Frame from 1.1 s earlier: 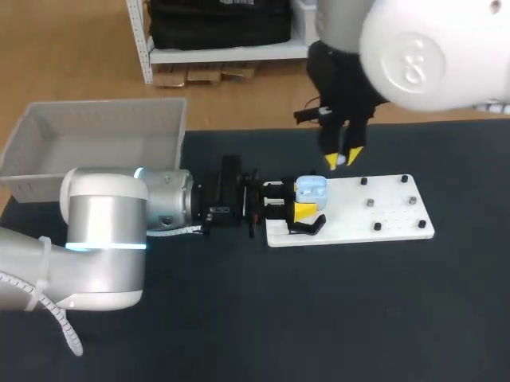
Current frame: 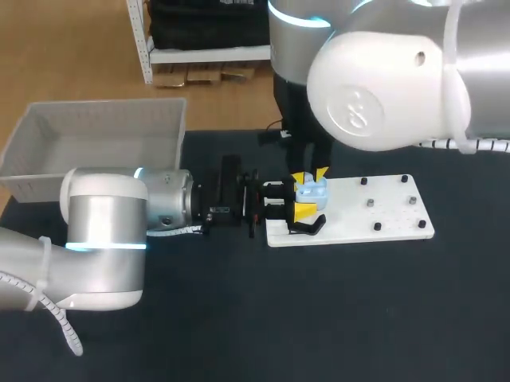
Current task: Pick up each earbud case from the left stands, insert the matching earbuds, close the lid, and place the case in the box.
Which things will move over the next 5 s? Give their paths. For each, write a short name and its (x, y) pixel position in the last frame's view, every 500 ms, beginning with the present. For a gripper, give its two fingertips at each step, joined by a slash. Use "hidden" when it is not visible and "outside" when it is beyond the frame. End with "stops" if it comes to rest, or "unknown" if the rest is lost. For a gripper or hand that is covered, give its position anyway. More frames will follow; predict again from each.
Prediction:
light blue earbud: (308, 179) (305, 182) (305, 181) (306, 183) (306, 183) (306, 185) (306, 188) stops
robot's right gripper: (305, 182)/(315, 180) (302, 186)/(312, 183) (302, 185)/(312, 183) (302, 186)/(312, 184) (303, 186)/(312, 184) (303, 188)/(312, 186) (303, 190)/(313, 188) (302, 194)/(312, 192) (286, 185)/(322, 179) (304, 160)/(358, 160) (318, 168)/(370, 173)

